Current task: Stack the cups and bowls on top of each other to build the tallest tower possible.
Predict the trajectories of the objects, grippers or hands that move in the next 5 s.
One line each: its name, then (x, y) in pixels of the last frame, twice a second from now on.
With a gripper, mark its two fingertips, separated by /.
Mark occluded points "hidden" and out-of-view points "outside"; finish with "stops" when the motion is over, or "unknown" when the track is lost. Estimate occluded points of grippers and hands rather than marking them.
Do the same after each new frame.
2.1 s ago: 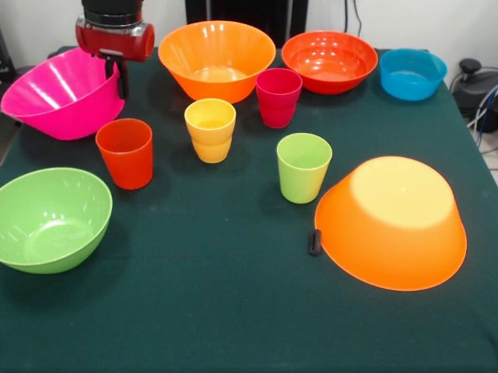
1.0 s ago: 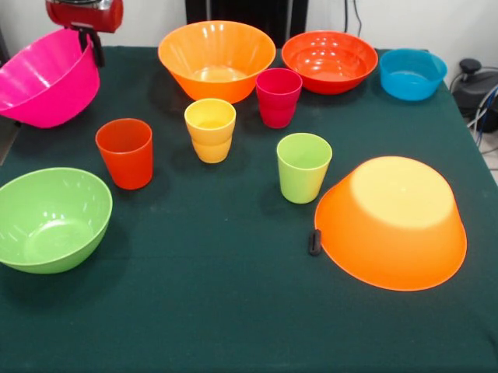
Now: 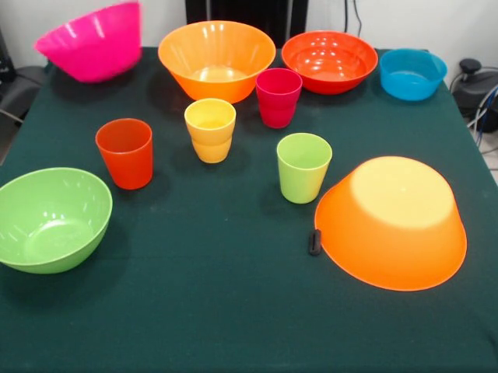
pink bowl: (91, 44) (100, 55) stops
gripper: (95, 1)/(95, 1) outside outside outside (146, 17)/(146, 17) (154, 34)/(154, 34) (160, 43)/(160, 43) (159, 44)/(159, 44) (152, 45)/(152, 45) (140, 46)/(140, 46) (136, 47)/(136, 47)

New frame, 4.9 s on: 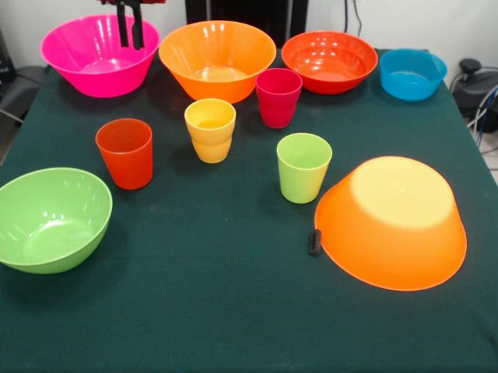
gripper: (137, 48)/(137, 48) (146, 50)/(116, 48) (140, 52)/(112, 49) (142, 56)/(115, 50) (132, 52)/(107, 44) (126, 49)/(102, 41) (134, 56)/(111, 47) (144, 64)/(122, 56) (145, 65)/(124, 57) (145, 76)/(124, 68) (147, 86)/(126, 78)

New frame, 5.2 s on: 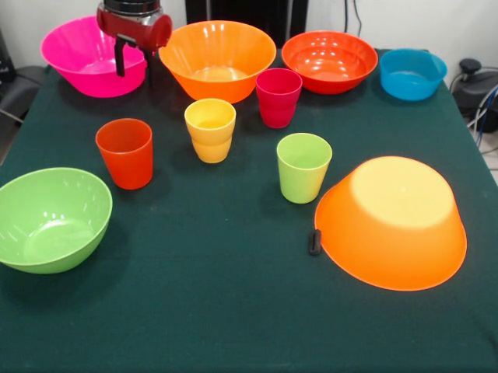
gripper: (148, 87)/(127, 79) (148, 94)/(128, 86) (149, 114)/(129, 107) (151, 121)/(132, 114) (149, 121)/(129, 113) (124, 107)/(103, 99) (90, 82)/(69, 73) (99, 73)/(79, 63) (111, 60)/(93, 49) (113, 54)/(99, 42) (121, 55)/(111, 42)

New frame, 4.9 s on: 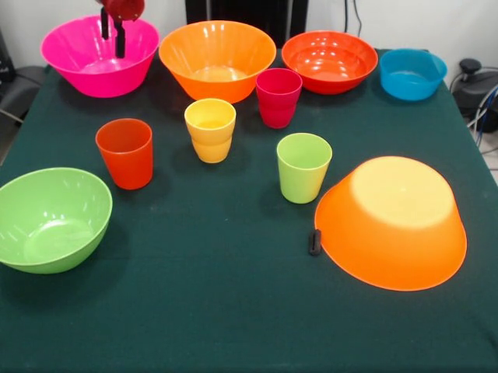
gripper: (118, 55)/(108, 43) (127, 54)/(117, 42) (128, 54)/(118, 41) (128, 54)/(119, 41) (137, 58)/(127, 46) (138, 61)/(128, 48) (135, 69)/(125, 56) (149, 81)/(140, 68) (153, 87)/(143, 74) (141, 87)/(134, 80) (131, 84)/(130, 84)

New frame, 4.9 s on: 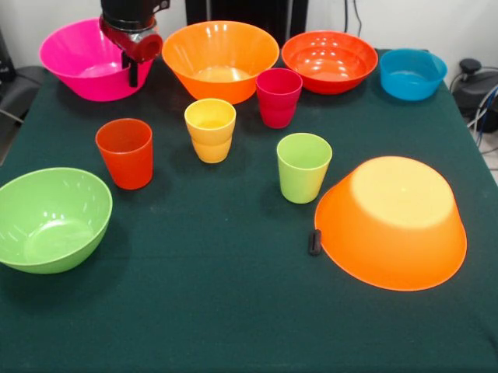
pink bowl: (98, 59) (96, 60) (88, 63) (80, 72) (83, 77) (92, 89) stops
gripper: (131, 84)/(130, 84) (127, 85)/(127, 84) (113, 83)/(112, 83) (98, 77)/(98, 77) (99, 74)/(99, 74) (103, 57)/(103, 57) (104, 32)/(104, 32) (104, 22)/(104, 22) (104, 20)/(104, 20) (106, 21)/(106, 21) (111, 25)/(111, 25)

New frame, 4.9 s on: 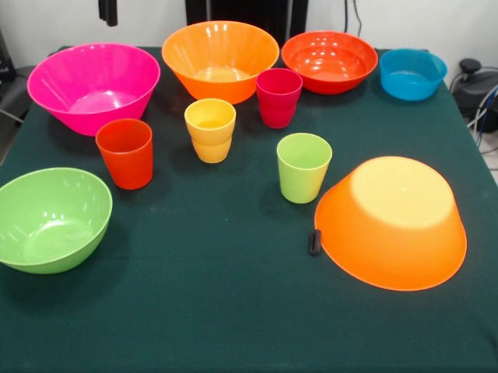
gripper: (109, 23)/(109, 23) (130, 36)/(130, 36) (145, 43)/(145, 43) (145, 43)/(145, 43) (146, 52)/(146, 52) (151, 68)/(151, 68) (152, 77)/(152, 77) (151, 77)/(151, 77) (146, 76)/(146, 76) (143, 76)/(143, 76) (131, 85)/(131, 85)

